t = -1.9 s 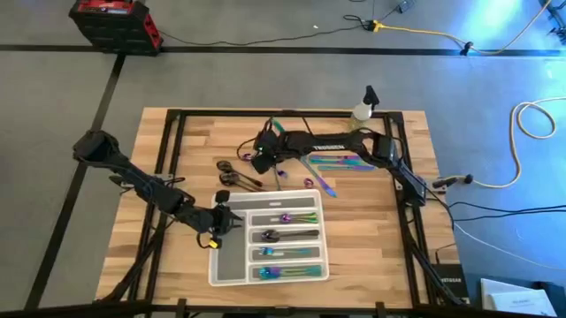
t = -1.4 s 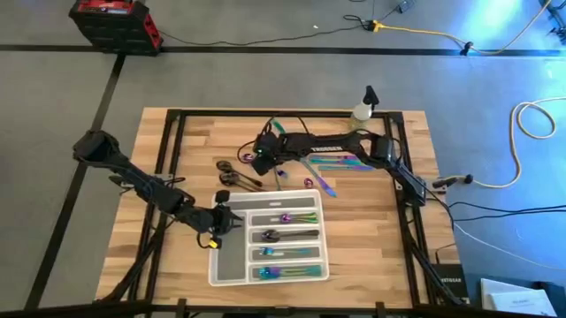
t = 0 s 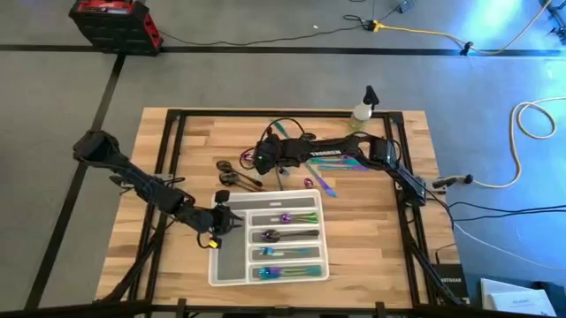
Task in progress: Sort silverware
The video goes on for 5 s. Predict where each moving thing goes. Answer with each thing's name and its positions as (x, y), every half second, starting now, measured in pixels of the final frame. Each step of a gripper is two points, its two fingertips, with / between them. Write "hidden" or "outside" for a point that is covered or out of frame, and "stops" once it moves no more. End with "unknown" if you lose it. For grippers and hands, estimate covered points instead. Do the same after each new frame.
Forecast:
small iridescent fork: (273, 166) (273, 166) (273, 166) hidden (272, 164) (262, 172) (262, 172) (262, 172) (262, 172) (262, 172) hidden
right gripper: (272, 170)/(282, 168) (272, 170)/(281, 167) (273, 170)/(281, 167) (275, 170)/(281, 168) (275, 170)/(279, 169) (267, 170)/(272, 170) (268, 171)/(272, 170) (267, 181)/(273, 178) stops

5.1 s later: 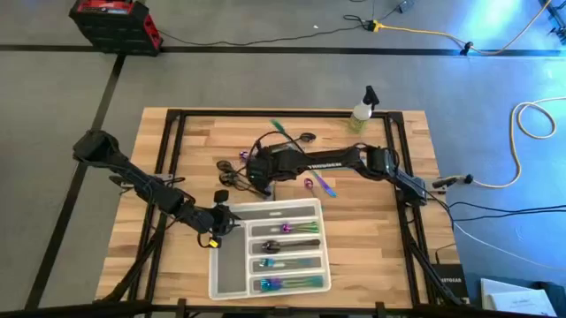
right gripper: (268, 185)/(278, 181) (269, 189)/(279, 186) (270, 187)/(278, 185) (271, 185)/(278, 184) (273, 185)/(279, 184) (275, 185)/(279, 184) (275, 190)/(279, 189) (276, 206)/(279, 205) (276, 232)/(278, 229) (276, 250)/(277, 246) (276, 255)/(277, 252)

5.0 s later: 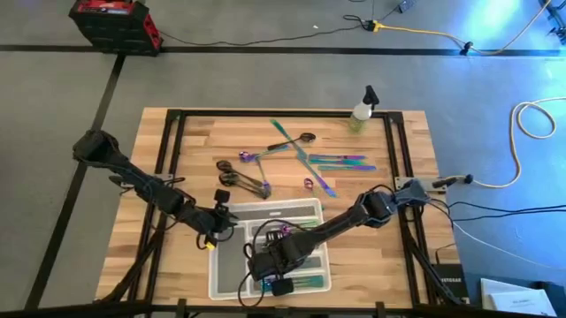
left gripper: (240, 218)/(238, 224) (240, 218)/(238, 224) (240, 218)/(238, 224) (239, 218)/(238, 224) (239, 218)/(237, 224) (238, 218)/(236, 224) (238, 218)/(236, 224) (238, 216)/(237, 223) (240, 213)/(238, 220) (248, 191)/(245, 197) (262, 155)/(259, 166)
right gripper: (276, 255)/(277, 252) (275, 258)/(276, 255) (276, 261)/(277, 258) (278, 263)/(278, 260) (279, 264)/(279, 261) (279, 265)/(279, 261) (280, 266)/(280, 260) (279, 263)/(280, 255) (276, 258)/(280, 250) (274, 250)/(280, 240) (288, 245)/(296, 232)

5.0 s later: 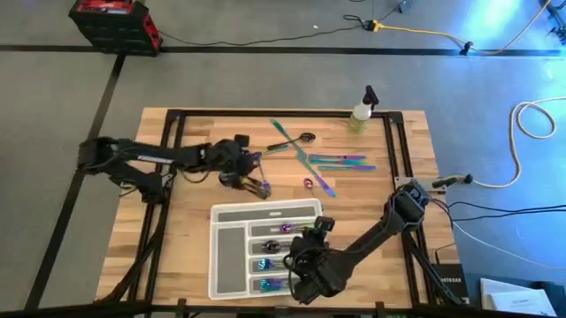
small iridescent fork: (262, 172) (262, 172) (262, 172) (272, 172) (282, 172) (292, 171) (300, 180) (294, 200) (274, 195) (249, 215) (239, 226)
left gripper: (262, 155)/(259, 166) (263, 168)/(256, 174) (264, 171)/(254, 175) (269, 171)/(262, 174) (274, 171)/(270, 174) (279, 171)/(278, 173) (297, 181)/(295, 183) (294, 200)/(293, 202) (273, 198)/(272, 201) (250, 218)/(247, 221) (242, 229)/(239, 232)
right gripper: (288, 245)/(296, 232) (304, 250)/(311, 238) (313, 251)/(319, 240) (312, 246)/(318, 238) (311, 241)/(316, 235) (310, 236)/(315, 232) (322, 217)/(325, 214) (320, 221)/(323, 218) (296, 239)/(298, 236) (277, 236)/(278, 233) (261, 236)/(261, 233)

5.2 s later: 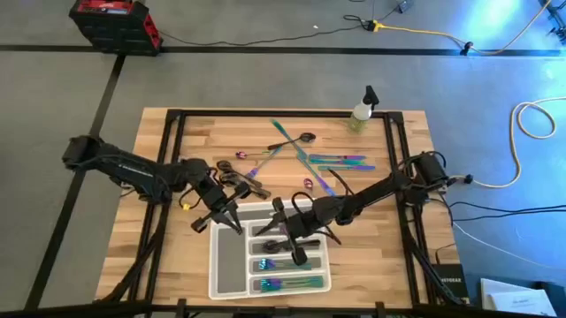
small iridescent fork: (240, 229) (242, 236) (239, 238) stops
right gripper: (256, 238)/(256, 234) (249, 241)/(246, 226) (244, 244)/(241, 229) (243, 244)/(240, 229) (243, 245)/(240, 230) (243, 246)/(239, 230) (243, 247)/(240, 232) (243, 251)/(241, 234) (238, 253)/(239, 236) (237, 252)/(238, 237) (238, 251)/(237, 241)

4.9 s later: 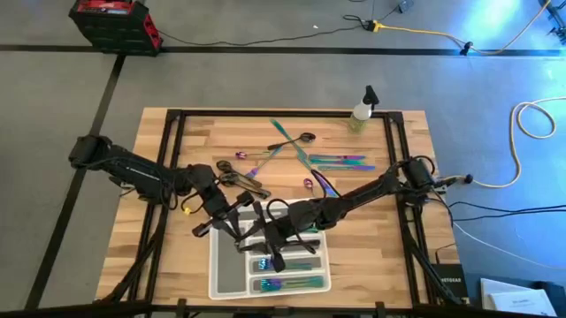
small iridescent fork: (238, 241) (239, 241) (241, 242) (242, 242) (254, 243) (267, 244) (273, 248) (274, 255) (276, 261) stops
left gripper: (241, 237)/(239, 238) (243, 236)/(240, 238) (244, 235)/(241, 237) (245, 234)/(242, 237) (246, 230)/(244, 232) (248, 225)/(246, 228) stops
right gripper: (238, 251)/(237, 241) (238, 250)/(237, 242) (238, 249)/(238, 243) (238, 248)/(238, 245) (250, 248)/(251, 245) (263, 248)/(264, 245) (269, 251)/(270, 248) (271, 257)/(272, 253) (273, 262)/(273, 258) stops

